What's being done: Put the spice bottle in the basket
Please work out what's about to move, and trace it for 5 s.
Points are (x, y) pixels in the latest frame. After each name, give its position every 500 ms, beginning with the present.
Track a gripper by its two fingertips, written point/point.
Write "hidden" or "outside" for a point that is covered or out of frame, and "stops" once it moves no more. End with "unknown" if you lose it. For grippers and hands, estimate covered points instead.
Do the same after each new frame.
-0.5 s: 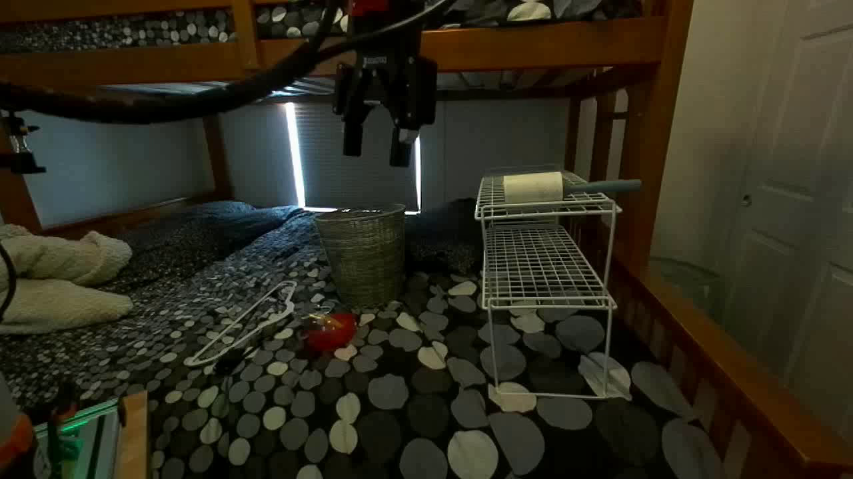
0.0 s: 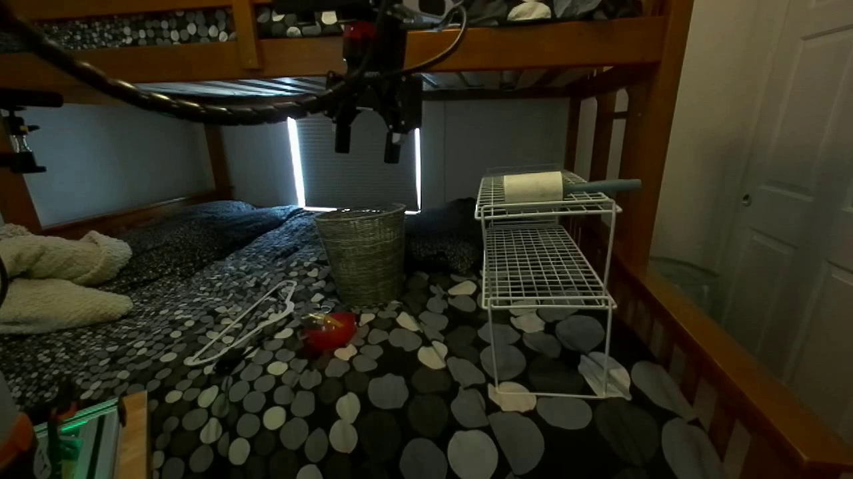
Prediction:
gripper: (392, 164)/(346, 155) (377, 162)/(332, 155) (380, 160)/(335, 153) (339, 179)/(299, 171) (297, 204)/(249, 195) (305, 221)/(264, 216) (284, 276)/(252, 268) (310, 274)/(279, 268) (314, 302)/(283, 296) (307, 309)/(288, 305) (312, 308)/(304, 306)

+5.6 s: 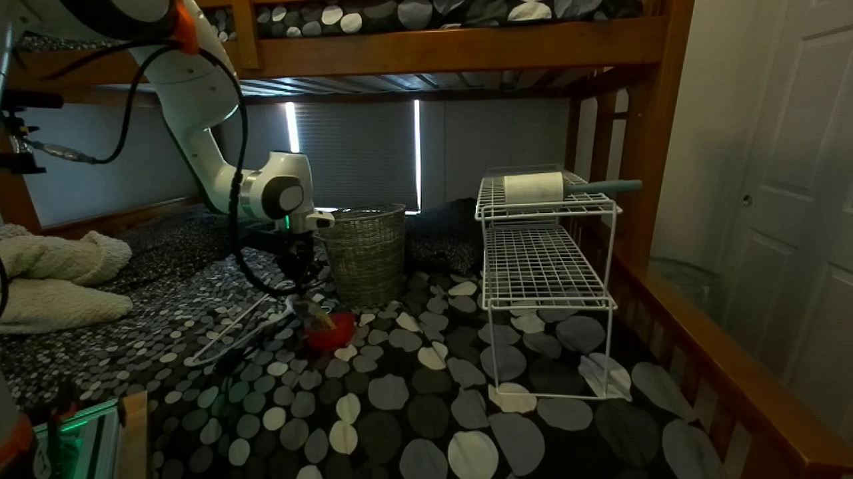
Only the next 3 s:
clear spice bottle: (316, 314) (312, 282) (309, 249) (315, 213) (339, 170) hidden hidden
gripper: (303, 292)/(303, 292) (303, 251)/(303, 251) (292, 210)/(292, 210) (308, 181)/(307, 181) (327, 143)/(327, 143) (350, 162)/(338, 158) (352, 200)/(322, 193)

